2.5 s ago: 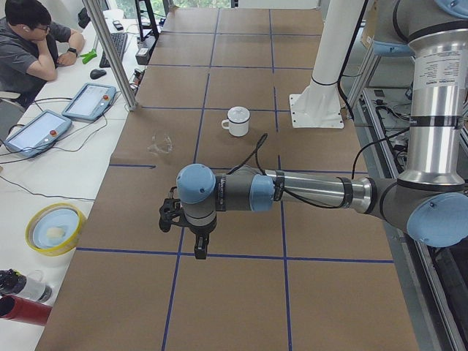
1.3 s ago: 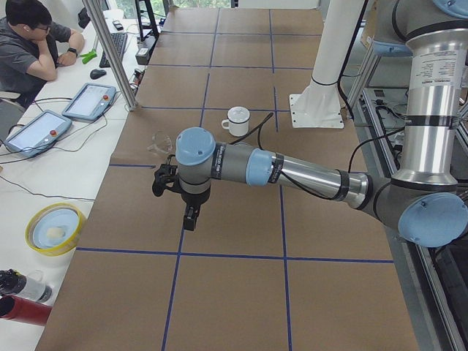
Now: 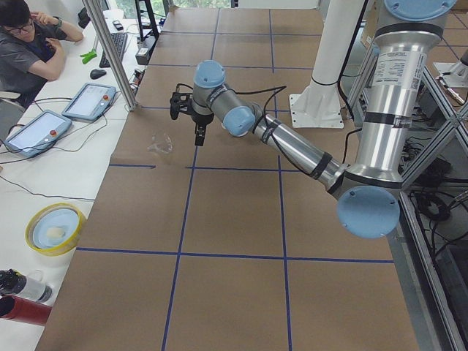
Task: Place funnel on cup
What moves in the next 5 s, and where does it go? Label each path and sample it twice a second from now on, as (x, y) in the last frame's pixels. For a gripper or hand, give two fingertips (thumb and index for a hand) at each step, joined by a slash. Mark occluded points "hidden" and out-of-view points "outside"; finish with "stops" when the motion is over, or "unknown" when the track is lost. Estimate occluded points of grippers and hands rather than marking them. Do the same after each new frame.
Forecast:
white round lid: hidden hidden (238, 114) (238, 114) (238, 114) (239, 114) (239, 114) (239, 111) (239, 106) (238, 117) (237, 137)
human hand, with wristwatch on the right: (35, 18)/(31, 14) (36, 19)/(31, 15) (37, 21)/(32, 17) (38, 21)/(33, 17) (38, 21)/(33, 17) (38, 21)/(33, 16) (38, 21)/(32, 16) (40, 19)/(34, 13) (43, 15)/(38, 9) (45, 14)/(41, 8) (47, 14)/(42, 9)
human hand, bare wrist on the left: (48, 44)/(46, 39) (49, 47)/(47, 43) (50, 50)/(48, 47) (51, 50)/(48, 47) (51, 50)/(48, 47) stops
robot's left gripper: (196, 147)/(198, 126) (216, 118)/(213, 101) (227, 115)/(223, 101) (236, 117)/(232, 105) (239, 117)/(235, 104) (240, 116)/(237, 105) (240, 114)/(238, 109) (240, 112)/(239, 107) (239, 102)/(238, 97) (241, 116)/(241, 110) (237, 144)/(237, 138)

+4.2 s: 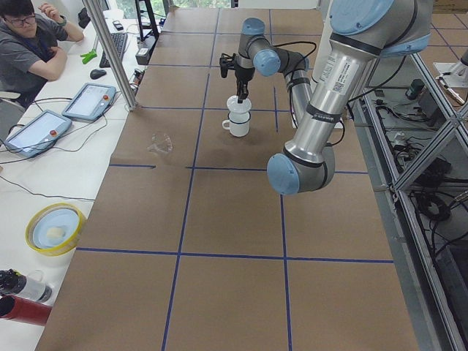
white round lid: (239, 104) (238, 124) (236, 145) (236, 155) stops
human hand, with wristwatch on the right: (44, 14)/(39, 8) (46, 14)/(41, 9) (47, 14)/(43, 9) (47, 14)/(42, 10) (44, 14)/(39, 10) (44, 14)/(39, 10) (48, 16)/(47, 6) (44, 17)/(42, 9) (48, 25)/(46, 21) (64, 41)/(64, 41) (80, 57)/(83, 62)
robot's left gripper: (240, 103)/(239, 98) (241, 127)/(241, 121) (235, 151)/(235, 145) (236, 155)/(236, 150) (237, 155)/(237, 149) (237, 156)/(237, 144) (219, 139)/(215, 124) (194, 124)/(182, 107) (176, 127)/(162, 112) (166, 136)/(152, 122) (164, 140)/(151, 127)

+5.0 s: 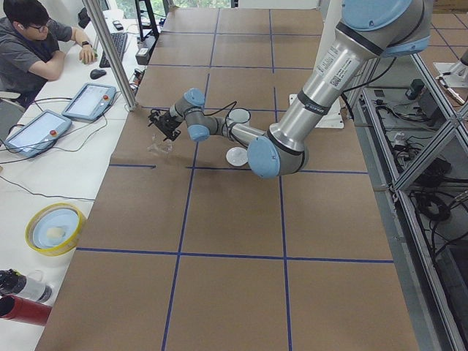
clear funnel: (161, 144) (161, 144) (161, 144) (161, 144) (167, 129) (176, 106) (193, 91) (221, 87) (232, 93) (236, 101) (241, 110)
robot's left gripper: (164, 140)/(151, 126) (160, 137)/(153, 130) (158, 136)/(155, 133) (159, 137)/(155, 134) (158, 132)/(158, 131) (164, 102)/(164, 101) (186, 78)/(185, 78) (215, 77)/(214, 77) (227, 85)/(227, 85) (234, 95)/(234, 94) (238, 102)/(237, 102)

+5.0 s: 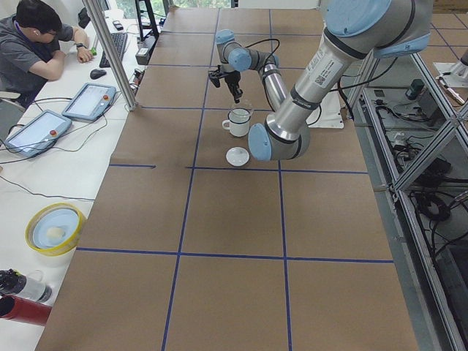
robot's left gripper: (238, 103)/(238, 102) (237, 105)/(237, 105) (237, 106)/(236, 106) (236, 107)/(236, 107) (237, 109)/(235, 105) (236, 109)/(230, 98) (215, 130)/(213, 115) (199, 177)/(202, 158) (200, 238)/(206, 214) (214, 263)/(217, 235) (216, 265)/(219, 237)

